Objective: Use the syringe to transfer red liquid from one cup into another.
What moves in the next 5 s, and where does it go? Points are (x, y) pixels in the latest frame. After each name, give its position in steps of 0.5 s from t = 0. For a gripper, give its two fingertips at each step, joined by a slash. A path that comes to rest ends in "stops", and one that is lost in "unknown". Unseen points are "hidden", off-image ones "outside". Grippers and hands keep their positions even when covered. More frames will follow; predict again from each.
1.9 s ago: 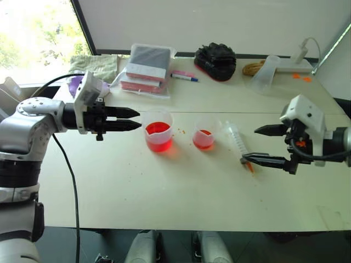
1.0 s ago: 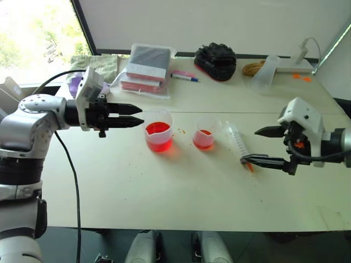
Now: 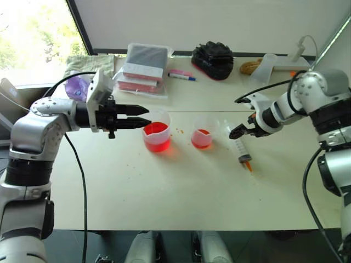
clear syringe with orange tip: (239, 144) (240, 144) (242, 141) (231, 80) (186, 50) (158, 80) (157, 101) (159, 107) (159, 110) (160, 112) (159, 113)
left gripper: (152, 122)/(150, 111) (148, 122)/(145, 111) (149, 120)/(146, 110) (150, 92)/(146, 83) (131, 59)/(125, 52) (122, 53)/(115, 47) (134, 66)/(128, 60) (146, 78)/(140, 72) (154, 86)/(147, 80) (161, 94)/(155, 87) (164, 92)/(160, 89)
right gripper: (229, 137)/(246, 123) (224, 145)/(241, 134) (233, 141)/(244, 133) (223, 91)/(234, 83) (174, 62)/(191, 55) (146, 86)/(164, 80) (147, 105)/(163, 99) (150, 110)/(165, 103) (150, 112)/(165, 105) (150, 115)/(165, 108) (150, 116)/(165, 109)

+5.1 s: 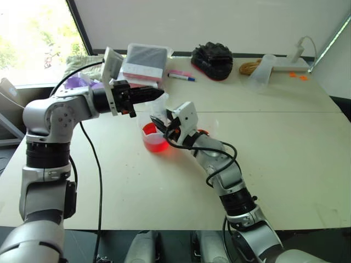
clear syringe with orange tip: (159, 113) (160, 110) (160, 109) (160, 108) (160, 108) (160, 107) (160, 107) (161, 106) (157, 99) (154, 93) (167, 73)
left gripper: (165, 91)/(161, 89) (165, 87)/(161, 85) (166, 84)/(162, 81) (166, 81)/(163, 79) (166, 80)/(163, 77) (166, 78)/(163, 76) (166, 78)/(163, 76) (169, 79)/(158, 72) (157, 75)/(148, 68) (140, 72)/(131, 66) (136, 69)/(127, 64)
right gripper: (150, 116)/(165, 109) (150, 113)/(165, 107) (151, 112)/(166, 106) (151, 112)/(166, 106) (151, 112)/(166, 106) (151, 113)/(166, 107) (151, 113)/(166, 107) (152, 112)/(167, 106) (149, 107)/(164, 101) (145, 102)/(161, 95) (156, 83)/(175, 77)

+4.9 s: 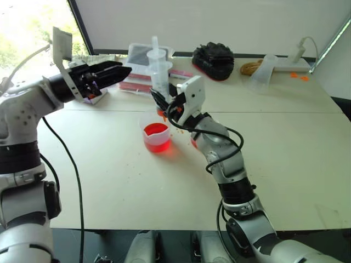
clear syringe with orange tip: (160, 78) (194, 51) (213, 66) (214, 86) (212, 89) (212, 91) (211, 94) (211, 95) (211, 97) stops
left gripper: (132, 69)/(123, 64) (153, 69)/(146, 64) (176, 63)/(169, 58) (208, 57)/(201, 50) (222, 60)/(213, 52) (225, 64)/(216, 56) (222, 65)/(218, 62) (222, 68)/(218, 65) (222, 71)/(218, 68) (221, 76)/(217, 73) (218, 77)/(214, 74)
right gripper: (150, 89)/(167, 83) (181, 62)/(204, 55) (200, 75)/(222, 70) (202, 93)/(222, 90) (200, 94)/(219, 91) (201, 96)/(220, 93) (200, 97)/(219, 95) stops

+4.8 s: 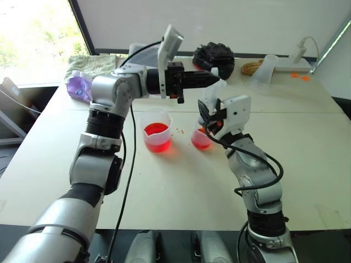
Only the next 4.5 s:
clear syringe with orange tip: (210, 101) (212, 95) (214, 89) (221, 90) (238, 98) (255, 106) (247, 135) (244, 145) (245, 146) (247, 146)
left gripper: (220, 78)/(216, 75) (215, 75)/(211, 71) (211, 72)/(206, 68) (200, 73)/(195, 68) (187, 80)/(182, 77) (174, 88)/(169, 85) (163, 113)/(159, 106) (156, 130)/(153, 122) (158, 132)/(155, 125) (153, 133)/(150, 126)
right gripper: (198, 100)/(218, 98) (199, 95)/(220, 94) (201, 91)/(222, 89) (208, 92)/(228, 90) (227, 99)/(242, 95) (245, 107)/(257, 100) (237, 133)/(248, 125) (234, 143)/(244, 135) (231, 140)/(246, 129) (229, 134)/(248, 122)

